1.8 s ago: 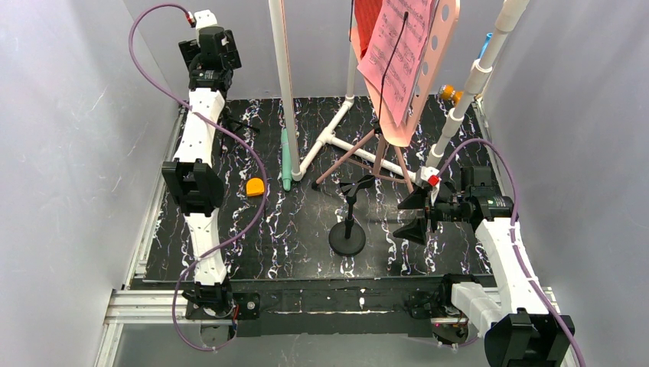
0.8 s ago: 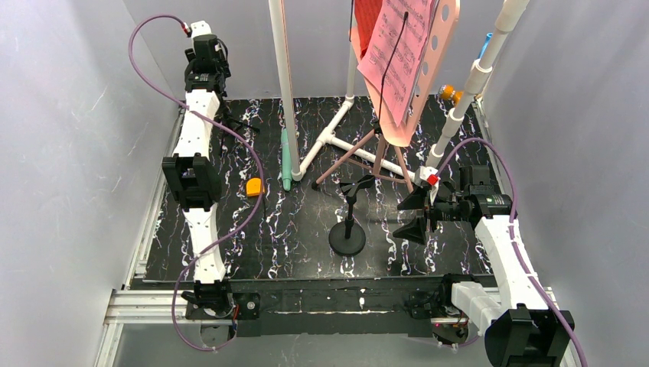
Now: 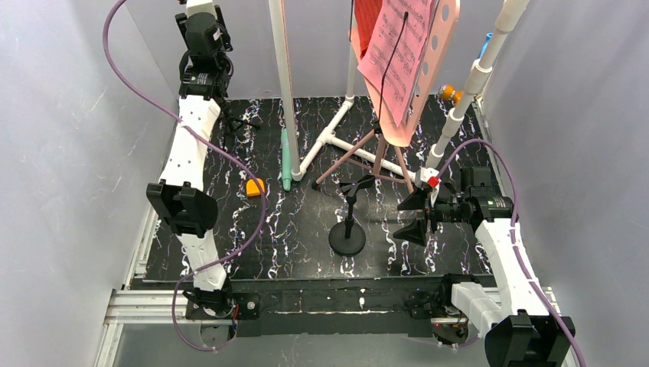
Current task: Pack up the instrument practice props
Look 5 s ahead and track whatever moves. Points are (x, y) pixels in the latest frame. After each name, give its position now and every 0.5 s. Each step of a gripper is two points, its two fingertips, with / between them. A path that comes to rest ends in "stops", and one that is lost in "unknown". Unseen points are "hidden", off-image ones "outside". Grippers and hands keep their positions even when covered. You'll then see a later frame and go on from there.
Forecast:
cream yellow toy microphone: hidden (235, 93) (258, 166) (267, 173) (273, 168) (272, 169) (266, 170) stops
robot's left gripper: (194, 29)/(209, 26) (214, 59)/(229, 58) (246, 144)/(257, 142) (263, 159)/(272, 157) (264, 144)/(280, 141) (251, 148)/(277, 143) (270, 193)/(288, 196) (314, 218)/(327, 242) (332, 215)/(345, 242) (335, 211)/(351, 236) (334, 215)/(350, 239)

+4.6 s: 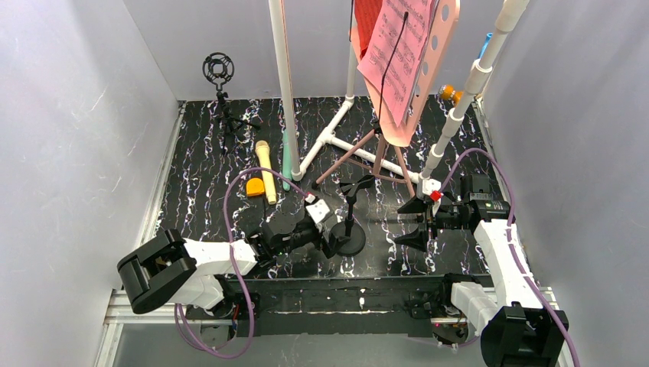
black round-base microphone stand: (349, 221) (349, 221) (349, 221) (359, 221) (369, 221) (377, 218) (384, 216) (390, 215) (390, 220) stops
robot's left gripper: (335, 212)/(351, 237) (334, 214)/(350, 238) (334, 213)/(349, 239) (348, 212)/(359, 232) (355, 218)/(358, 223) (382, 218)/(385, 222) (390, 218)/(394, 221) (394, 213)/(398, 217) (393, 212)/(400, 219) (377, 224)/(390, 253) (386, 217)/(393, 241)
robot's right gripper: (394, 240)/(397, 212) (394, 240)/(398, 212) (394, 241)/(397, 213) (394, 241)/(397, 213) (394, 242)/(397, 213) (393, 244)/(395, 216) (390, 241)/(391, 220) (387, 235)/(387, 225) (387, 233)/(387, 227) (388, 239)/(388, 233) (387, 243)/(387, 237)

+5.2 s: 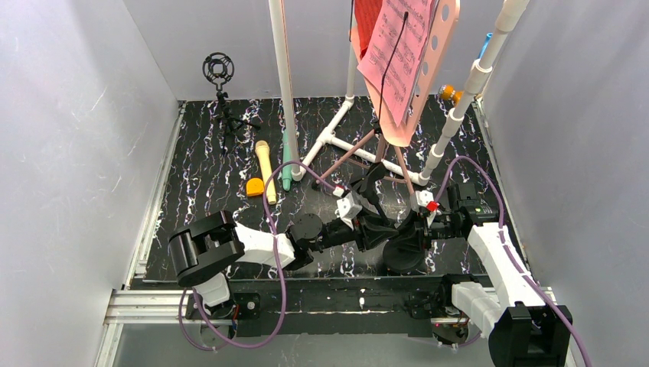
black round-base microphone stand: (389, 225) (387, 224) (386, 223) (386, 222) (387, 214) (390, 200) (392, 200) (393, 202) (393, 202) stops
robot's left gripper: (396, 226)/(398, 231) (390, 220)/(394, 221) (386, 217)/(391, 216) (369, 221)/(391, 229) (367, 224)/(383, 250) (374, 197)/(389, 226) (392, 199)/(400, 223) (386, 190)/(397, 211) (397, 194)/(399, 199) (391, 194)/(394, 195) (386, 192)/(391, 190)
robot's right gripper: (387, 244)/(387, 237) (389, 240)/(390, 234) (389, 235)/(390, 229) (389, 234)/(390, 228) (386, 222)/(386, 217) (392, 213)/(391, 207) (394, 215)/(393, 209) (395, 218)/(394, 211) (394, 219)/(393, 212) (392, 219)/(393, 214) (392, 210)/(394, 205)

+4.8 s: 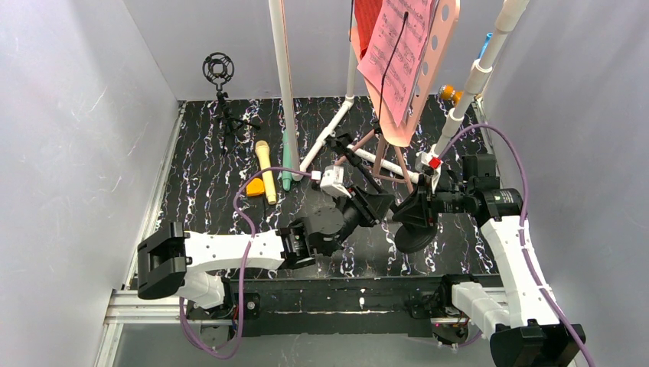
robot's left gripper: (388, 194)/(392, 194) (384, 196)/(389, 194) (356, 215)/(381, 217) (369, 212)/(384, 238) (377, 202)/(396, 226) (378, 203)/(391, 212) (384, 202)/(392, 208) (389, 204)/(392, 206) (391, 204)/(394, 207) (389, 198)/(392, 200) (387, 196)/(395, 203)
robot's right gripper: (393, 216)/(394, 211) (390, 214)/(392, 209) (389, 213)/(390, 209) (390, 223)/(389, 218) (389, 225)/(389, 220) (389, 226)/(389, 221) (389, 226)/(389, 220) (388, 226)/(388, 221) (386, 230)/(384, 217) (383, 234)/(380, 222) (382, 229)/(381, 225)

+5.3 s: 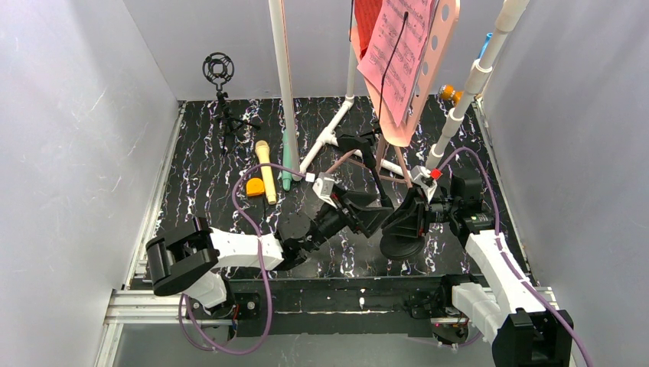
robot's left gripper: (377, 195)/(391, 210) (378, 200)/(390, 221) (388, 200)/(395, 215) (392, 204)/(394, 208) (390, 201)/(393, 202) (381, 202)/(386, 200) (358, 210)/(382, 200) (356, 220)/(375, 233) (371, 210)/(384, 229) (379, 201)/(392, 216) (386, 198)/(393, 204)

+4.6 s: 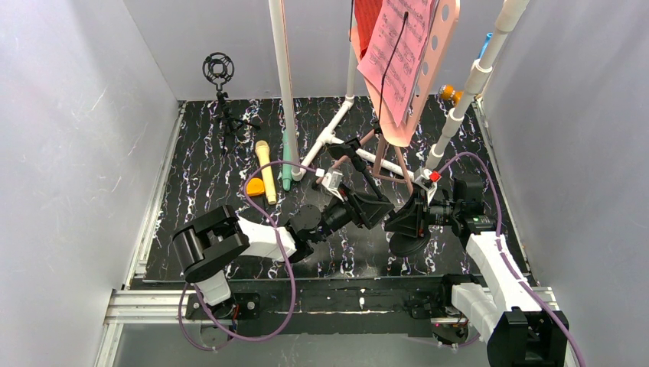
robot's left gripper: (384, 198)/(393, 205) (390, 199)/(392, 200) (389, 198)/(393, 197) (386, 199)/(392, 198) (361, 210)/(388, 208) (363, 218)/(381, 238) (371, 202)/(388, 225) (380, 196)/(392, 209) (389, 198)/(394, 203) stops

